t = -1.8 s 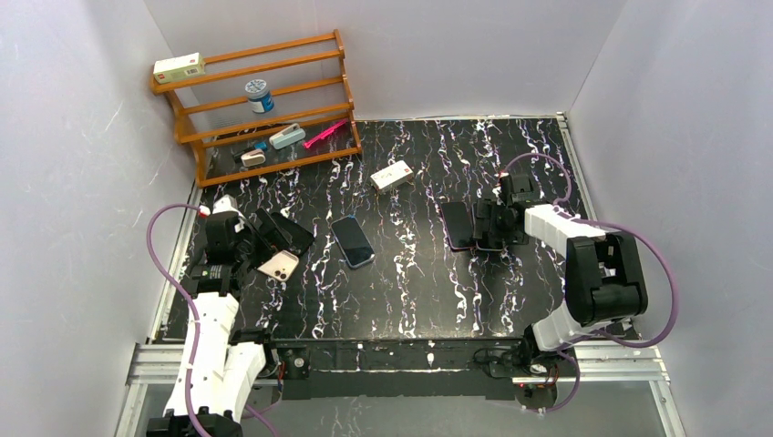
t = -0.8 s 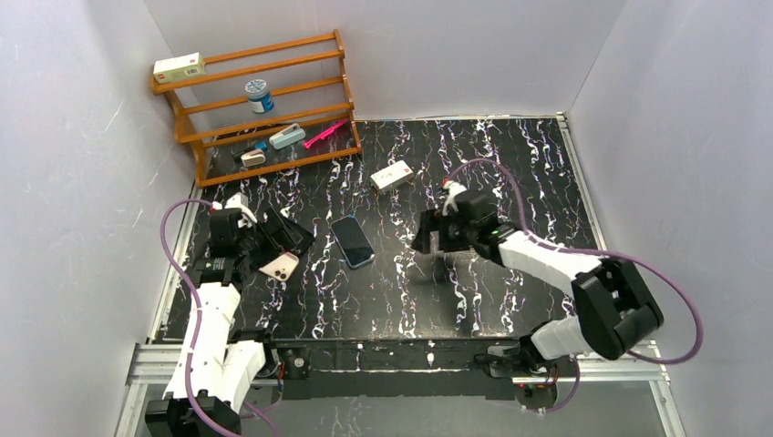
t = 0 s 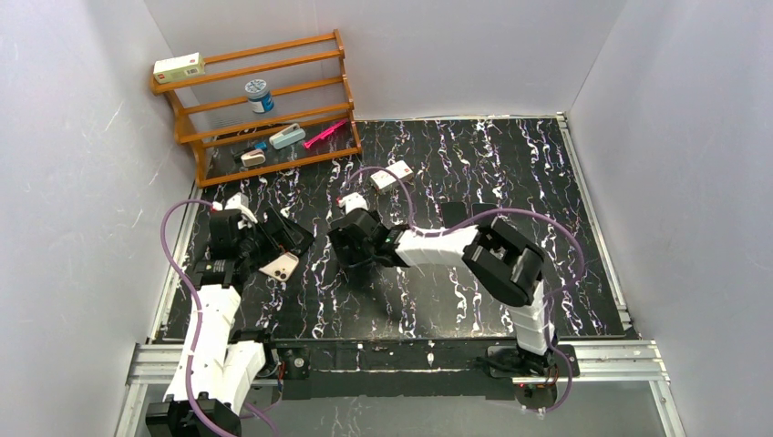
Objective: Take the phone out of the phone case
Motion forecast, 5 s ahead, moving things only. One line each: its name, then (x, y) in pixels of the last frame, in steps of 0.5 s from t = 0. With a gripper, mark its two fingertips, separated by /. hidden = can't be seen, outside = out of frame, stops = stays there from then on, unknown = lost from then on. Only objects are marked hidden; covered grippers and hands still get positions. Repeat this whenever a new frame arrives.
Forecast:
dark-screened phone: hidden (359, 240) (366, 263) (372, 283) (371, 285) (372, 284) (367, 264) (361, 247) (359, 238) stops
clear phone case: hidden (359, 240) (366, 263) (372, 283) (371, 285) (372, 284) (367, 264) (361, 247) (359, 238) stops
robot's left gripper: (273, 253)/(300, 235) (274, 253)/(302, 236) (300, 271)/(319, 249) (328, 271)/(345, 252) (347, 276)/(359, 264) (364, 274)/(366, 272) (363, 254)/(364, 253) (351, 239)/(351, 237) (350, 231)/(350, 230) stops
robot's right gripper: (339, 256)/(366, 243) (344, 252)/(367, 242) (370, 279)/(393, 270) (363, 290)/(384, 282) (361, 291)/(381, 283) (361, 291)/(381, 283) (369, 272)/(388, 266) (388, 276)/(399, 277) (370, 269)/(376, 269) (365, 266)/(368, 266) (366, 264)/(367, 264)

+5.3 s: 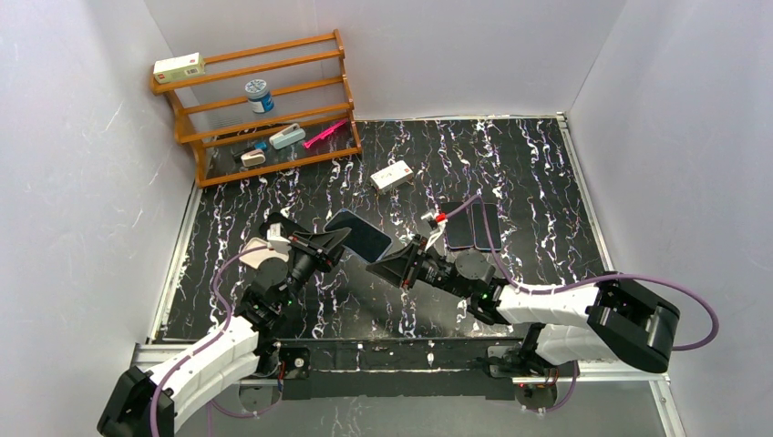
dark-screened phone: (358, 237) (359, 241) (371, 243) (383, 246) (387, 254) (390, 261) (389, 263) (387, 261) (385, 258) (387, 253) (391, 248)
clear phone case: (358, 237) (359, 241) (371, 243) (383, 246) (387, 254) (390, 261) (389, 263) (387, 261) (385, 258) (387, 253) (391, 248)
robot's left gripper: (352, 231)/(351, 229) (353, 235)/(353, 233) (358, 236)/(358, 234) (378, 234)/(379, 233) (387, 243)/(388, 243) (390, 249)/(391, 249) (390, 251)/(391, 251) (388, 253)/(389, 253) (386, 248)/(387, 248) (388, 244)/(389, 244) (395, 234)/(396, 234)
robot's right gripper: (368, 264)/(370, 262) (371, 269)/(373, 266) (378, 271)/(380, 268) (401, 291)/(409, 276) (403, 305)/(404, 289) (401, 305)/(398, 292) (399, 300)/(399, 298) (397, 298)/(396, 297) (396, 289)/(395, 288) (398, 287)/(398, 286) (398, 278)/(397, 277)

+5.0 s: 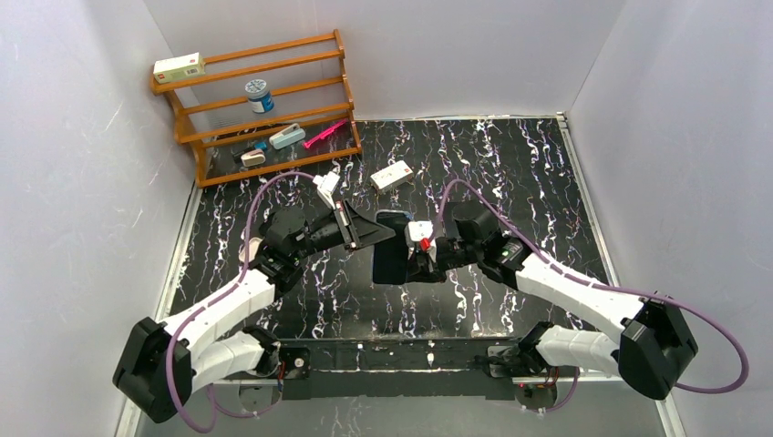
dark-screened phone: (391, 247) (378, 244) (364, 240) (357, 238) (358, 237) (358, 235) (358, 235) (365, 236) (373, 232) (379, 230) (384, 230)
clear phone case: (391, 247) (378, 244) (364, 240) (357, 238) (358, 237) (358, 235) (358, 235) (365, 236) (373, 232) (379, 230) (384, 230)
robot's left gripper: (395, 233)/(396, 233) (361, 226)/(363, 225) (349, 227)/(350, 226) (351, 223)/(351, 222) (352, 221)/(352, 220) (352, 220)/(352, 218) (353, 218)/(353, 217) (360, 221)/(360, 220) (364, 235)/(365, 228) (367, 241)/(371, 237) (365, 244)/(369, 243)
robot's right gripper: (398, 277)/(397, 276) (402, 270)/(407, 248) (398, 269)/(402, 268) (385, 265)/(387, 268) (380, 263)/(381, 266) (379, 261)/(380, 264) (378, 258)/(379, 261) (370, 248)/(371, 249) (382, 243)/(382, 243) (390, 244)/(390, 244) (392, 242)/(392, 242)

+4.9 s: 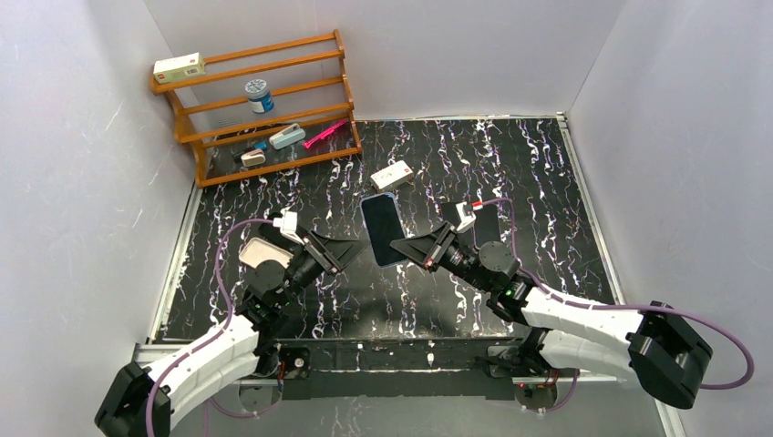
dark-screened phone: (384, 229) (383, 231) (381, 233) (379, 235) (405, 237) (415, 242) (415, 247) (414, 250) (423, 245) (426, 235) (426, 231)
clear phone case: (384, 229) (382, 231) (380, 232) (378, 234) (355, 205) (329, 201) (316, 204) (309, 209) stops
robot's left gripper: (364, 243)/(368, 240) (371, 253)/(376, 253) (375, 253)/(380, 253) (377, 244)/(378, 244) (354, 220)/(355, 219) (324, 209)/(325, 208) (313, 210)/(314, 208) (299, 221)/(307, 208) (282, 218)/(303, 194) (256, 225)/(290, 209) (245, 239)/(282, 226)
robot's right gripper: (392, 242)/(392, 242) (393, 241)/(393, 241) (390, 244)/(390, 244) (389, 251)/(389, 251) (411, 252)/(411, 252) (422, 254)/(422, 254) (421, 258)/(421, 258) (419, 261)/(419, 261) (427, 256)/(427, 256) (429, 239)/(429, 239) (429, 235)/(435, 239)

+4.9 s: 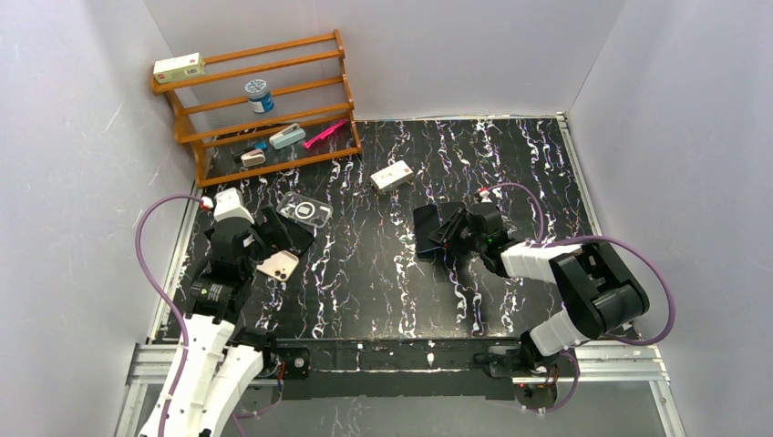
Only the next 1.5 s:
robot's left gripper: (246, 239)/(282, 226) (245, 240)/(282, 226) (240, 236)/(277, 222) (176, 250)/(215, 226)
robot's right gripper: (429, 235)/(434, 238) (429, 236)/(442, 243) (447, 218)/(472, 224) (524, 212)/(557, 214)

